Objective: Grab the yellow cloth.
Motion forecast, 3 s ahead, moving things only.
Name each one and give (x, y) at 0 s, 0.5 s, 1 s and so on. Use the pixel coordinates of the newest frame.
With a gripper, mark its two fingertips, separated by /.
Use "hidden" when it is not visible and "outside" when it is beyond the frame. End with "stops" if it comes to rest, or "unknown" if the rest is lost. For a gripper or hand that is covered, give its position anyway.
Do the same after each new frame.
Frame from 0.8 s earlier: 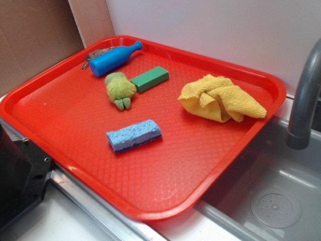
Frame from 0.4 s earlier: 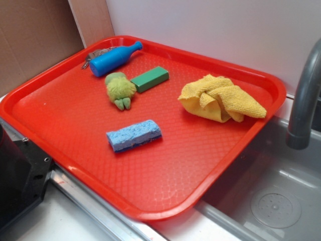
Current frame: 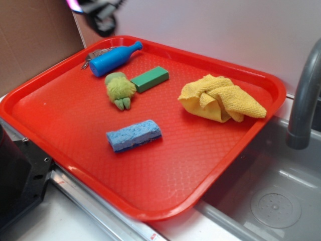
yellow cloth: (220, 99) (220, 99) (220, 99) (224, 99) (227, 98) (219, 101) (142, 38)
robot's right gripper: (81, 11)/(104, 26) (151, 31)/(164, 48) (179, 47)/(188, 70) (219, 75)/(222, 101) (229, 82)/(232, 99) (227, 91)/(228, 99) (139, 19)/(147, 25)

